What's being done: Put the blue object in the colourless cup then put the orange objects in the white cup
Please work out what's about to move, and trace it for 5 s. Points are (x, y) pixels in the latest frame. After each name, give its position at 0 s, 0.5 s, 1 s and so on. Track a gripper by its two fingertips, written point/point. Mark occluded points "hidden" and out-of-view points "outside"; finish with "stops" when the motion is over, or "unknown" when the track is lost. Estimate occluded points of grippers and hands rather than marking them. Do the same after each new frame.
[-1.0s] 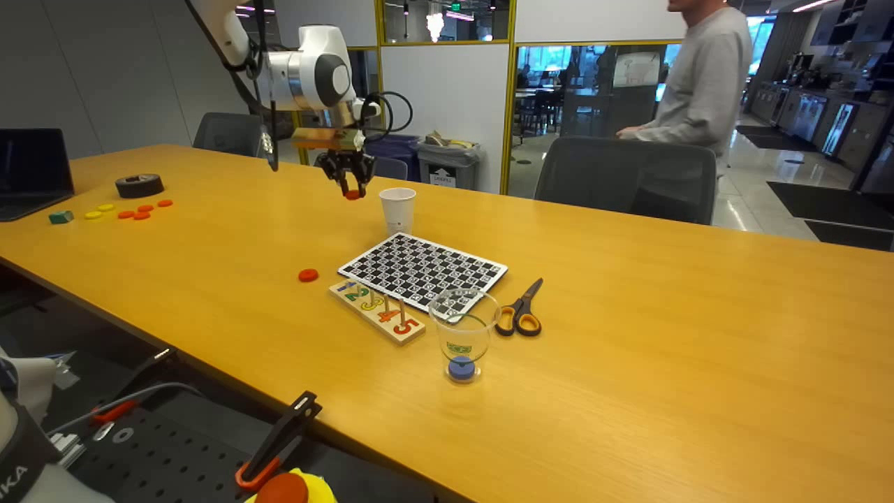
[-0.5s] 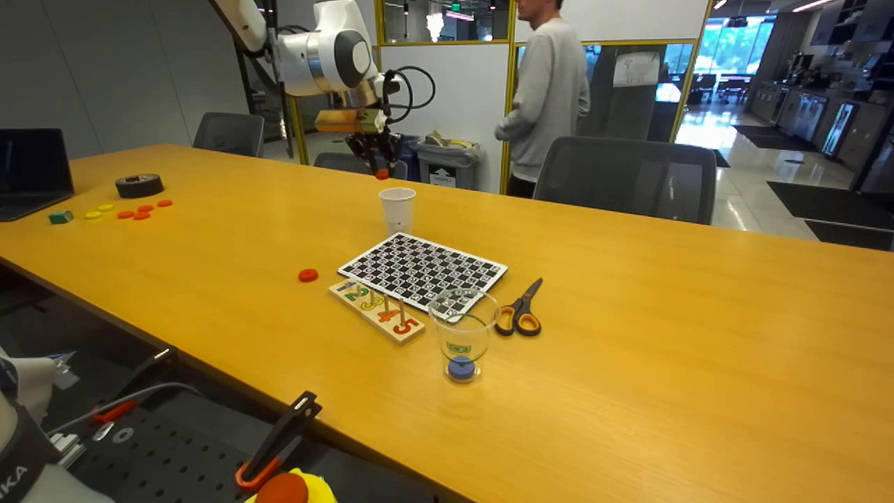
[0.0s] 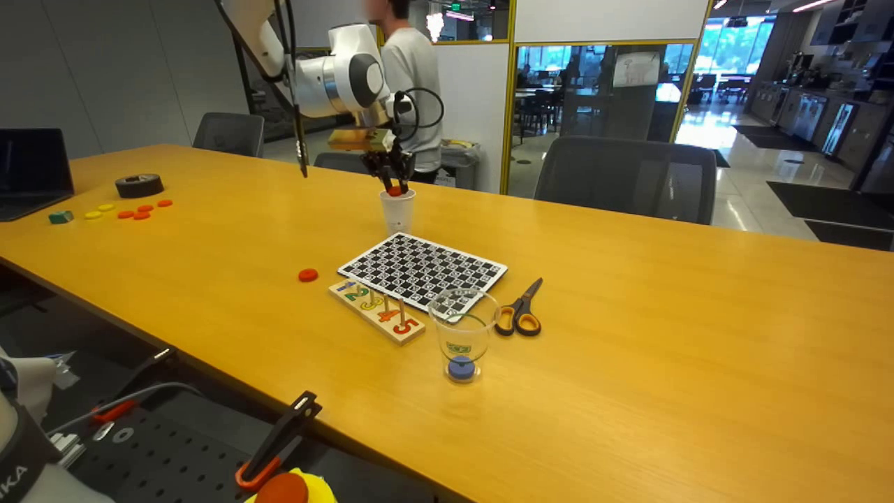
gripper: (405, 191)/(392, 191) (414, 188)/(391, 187) (401, 179)/(369, 179) (360, 217)/(324, 214) (340, 262)/(303, 256) (330, 273)/(293, 267) (323, 273)/(287, 268) (330, 275)/(295, 270) (331, 276)/(296, 271) (318, 275)/(297, 272) (326, 269)/(310, 267)

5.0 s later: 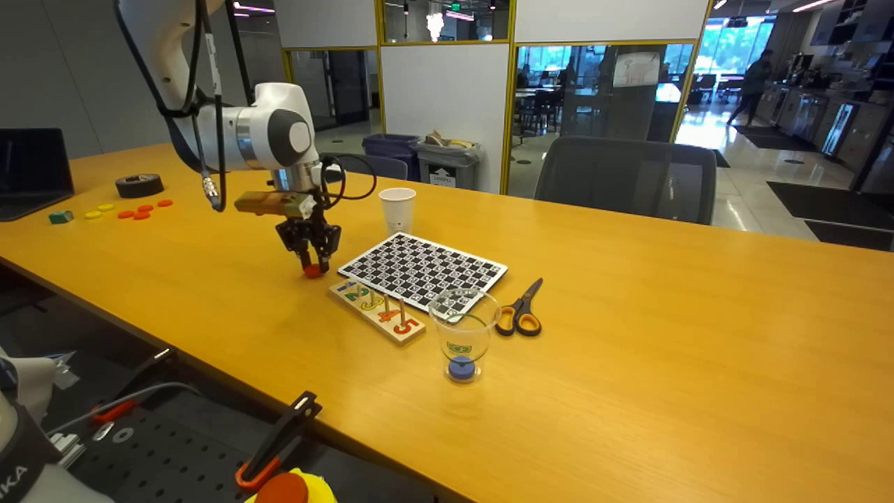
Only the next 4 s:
orange disc: (313, 271) (357, 211) hidden hidden hidden hidden hidden hidden hidden
gripper: (326, 269)/(310, 267) (373, 202)/(359, 201) (398, 178)/(384, 177) (407, 186)/(394, 186) (413, 185)/(384, 185) (408, 164)/(372, 166) (408, 145)/(362, 148) (399, 126)/(341, 129) (363, 139)/(309, 137)

